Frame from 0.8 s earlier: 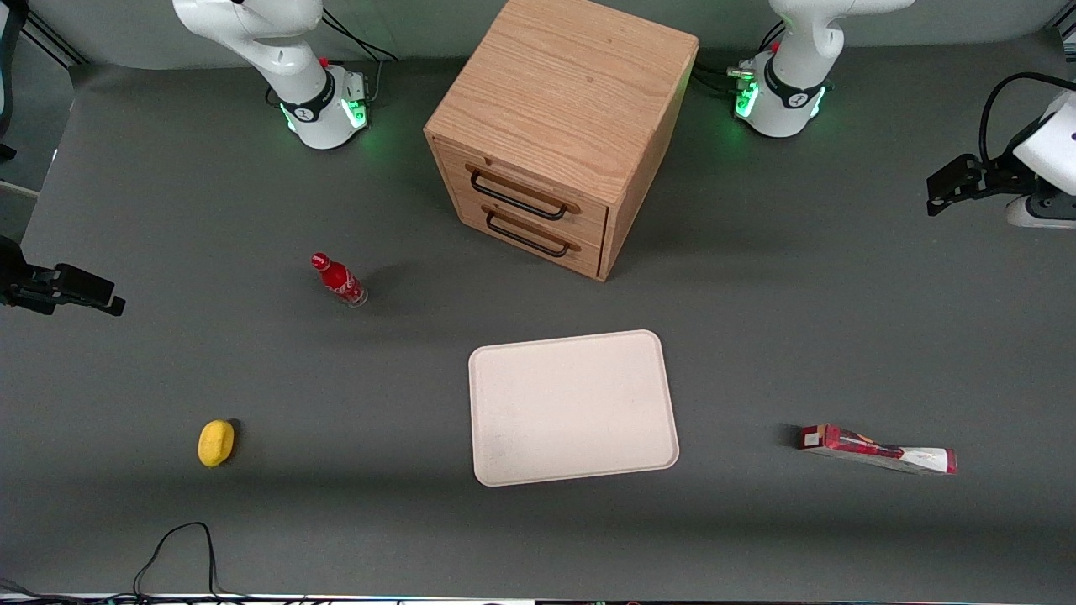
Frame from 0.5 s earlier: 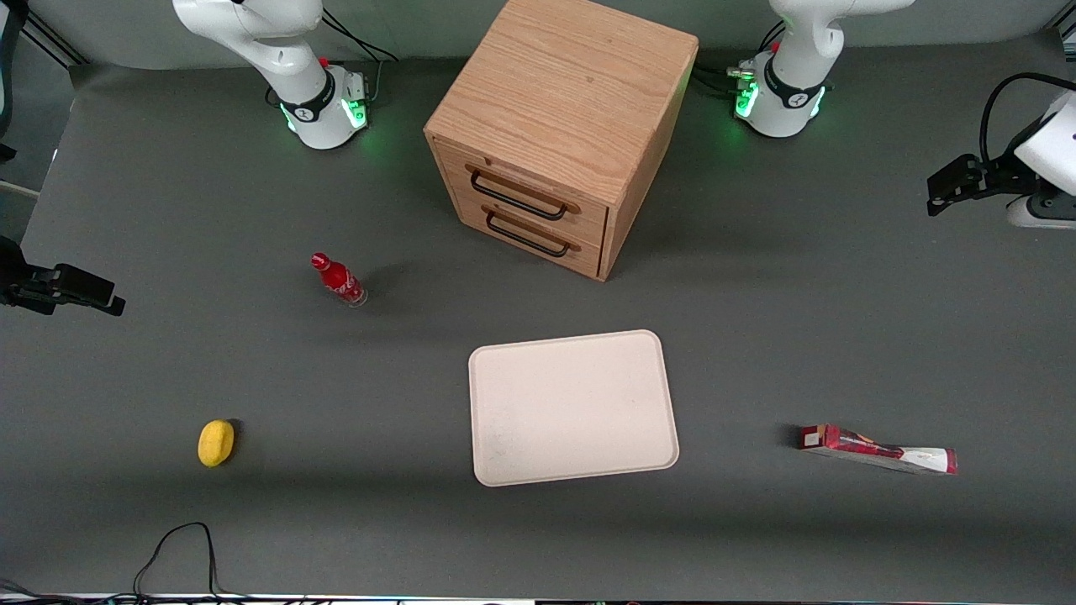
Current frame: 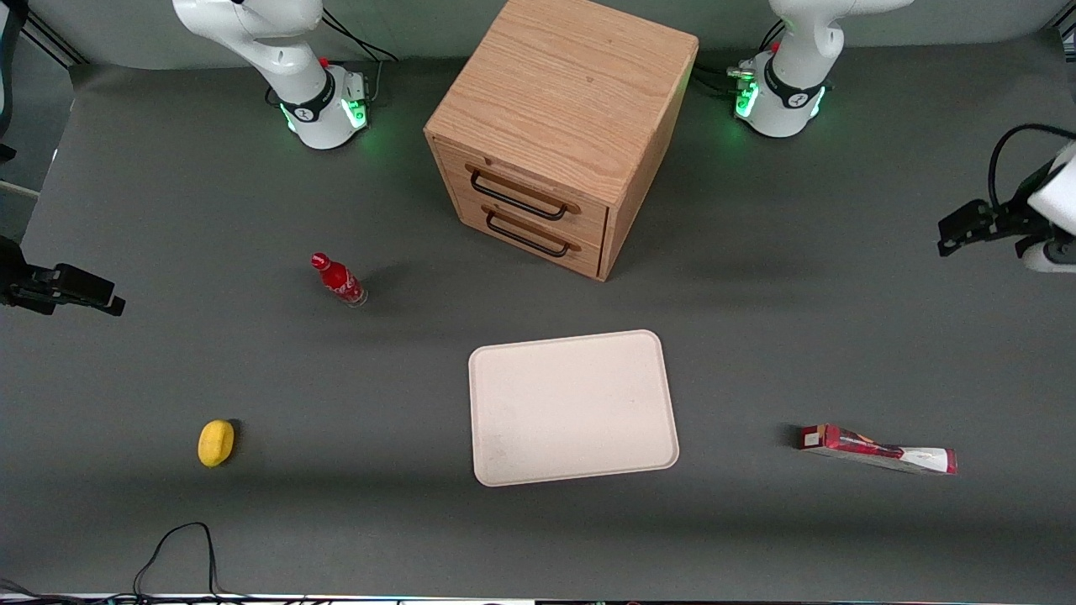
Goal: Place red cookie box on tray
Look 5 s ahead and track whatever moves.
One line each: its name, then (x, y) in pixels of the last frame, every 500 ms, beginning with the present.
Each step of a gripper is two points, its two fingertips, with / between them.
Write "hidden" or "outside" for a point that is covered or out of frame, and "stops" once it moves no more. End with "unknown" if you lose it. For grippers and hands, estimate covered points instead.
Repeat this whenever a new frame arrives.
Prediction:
red cookie box: (879, 450) (879, 450) (879, 450) (879, 450) (879, 455) (875, 460) (881, 445) (837, 418) (736, 401) (643, 385) (646, 389)
gripper: (943, 251)/(1014, 252) (941, 358)/(995, 330) (944, 461)/(957, 410) (914, 493)/(914, 442) (885, 481)/(885, 445) (879, 466)/(879, 464) (880, 455)/(881, 453) (851, 405)/(853, 405) (679, 359)/(681, 359) (641, 381)/(643, 381) (646, 393)/(648, 393)

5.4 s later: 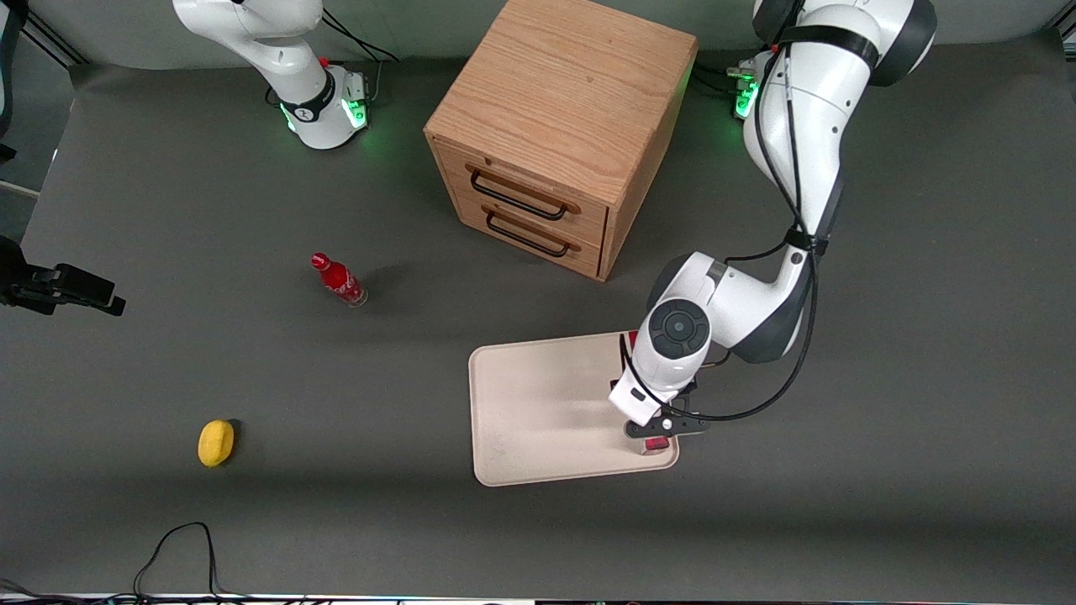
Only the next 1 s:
gripper: (637, 399)/(659, 396) (712, 392)/(771, 386) (880, 300)/(953, 302)

